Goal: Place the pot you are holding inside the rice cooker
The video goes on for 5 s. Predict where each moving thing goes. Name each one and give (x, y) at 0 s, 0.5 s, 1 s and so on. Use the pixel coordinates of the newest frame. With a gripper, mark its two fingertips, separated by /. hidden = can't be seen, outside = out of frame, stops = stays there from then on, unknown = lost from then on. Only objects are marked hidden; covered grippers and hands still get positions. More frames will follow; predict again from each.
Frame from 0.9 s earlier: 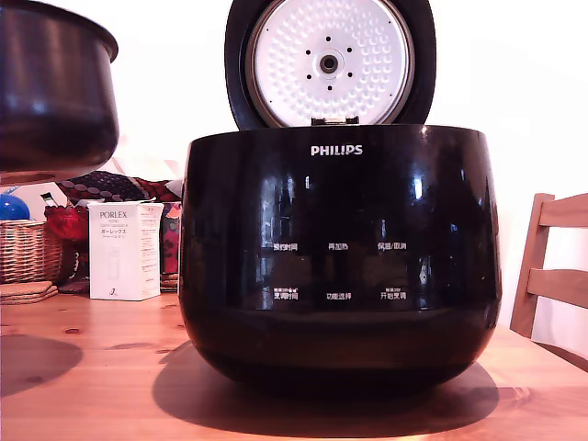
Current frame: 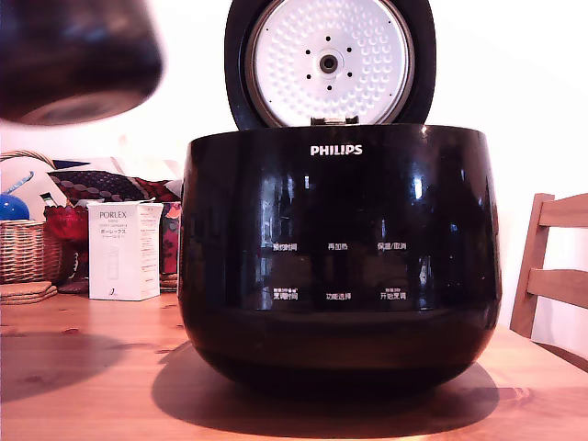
dark metal inner pot: (57, 41) (166, 26) (260, 36) (293, 51) (318, 82) (327, 108) (330, 122) (335, 164) (333, 163) (343, 159) (360, 158)
black Philips rice cooker: (338, 225) (338, 225) (338, 225) (338, 225) (338, 225) (338, 225) (338, 225) (338, 225) (338, 225) (346, 225) (367, 224)
black robot gripper: outside outside outside outside (263, 48)/(274, 44) (268, 74)/(280, 69) (273, 92)/(285, 86) (282, 128)/(293, 122) (301, 129)/(311, 122) (324, 124)/(332, 118) (354, 118)/(358, 113)

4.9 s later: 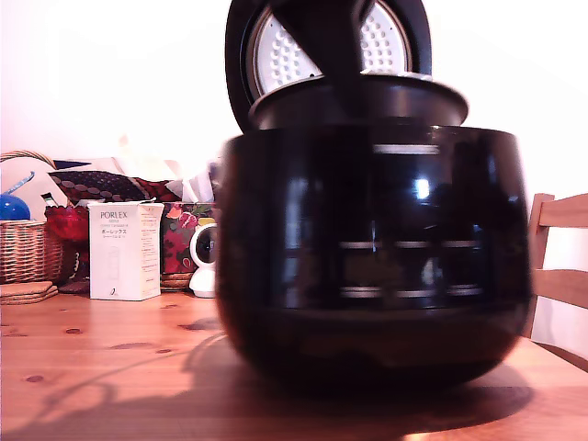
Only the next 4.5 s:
dark metal inner pot: (359, 156) (365, 166) (321, 141) (316, 155) (316, 160) (315, 152) (317, 167) (317, 193) stops
black Philips rice cooker: (366, 224) (372, 224) (326, 224) (319, 225) stops
black robot gripper: (356, 117)/(360, 112) (346, 123)/(351, 118) (295, 104)/(305, 99) (291, 115)/(302, 111) (299, 121)/(309, 116) (302, 119)/(311, 112) (288, 101)/(300, 104) (288, 83)/(294, 78) outside outside

